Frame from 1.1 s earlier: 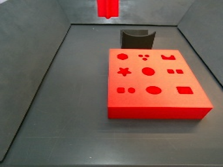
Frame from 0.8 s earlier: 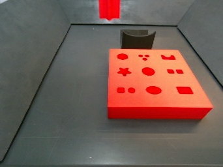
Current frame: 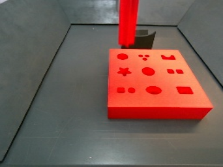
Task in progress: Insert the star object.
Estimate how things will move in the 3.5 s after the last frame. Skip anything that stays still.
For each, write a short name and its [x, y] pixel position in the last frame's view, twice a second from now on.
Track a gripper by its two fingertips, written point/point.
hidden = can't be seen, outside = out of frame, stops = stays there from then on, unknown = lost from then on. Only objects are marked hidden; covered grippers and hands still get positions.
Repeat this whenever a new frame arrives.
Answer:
red star peg: [128, 18] [140, 35] [137, 47] [133, 49] [129, 51] [127, 54] [127, 61] [128, 68]
robot gripper: [119, 15]/[133, 15] [131, 32]/[146, 32] [129, 43]/[143, 43] [126, 45]/[139, 46] [123, 47]/[135, 48] [121, 50]/[133, 51] [121, 57]/[133, 58] [122, 63]/[133, 64]

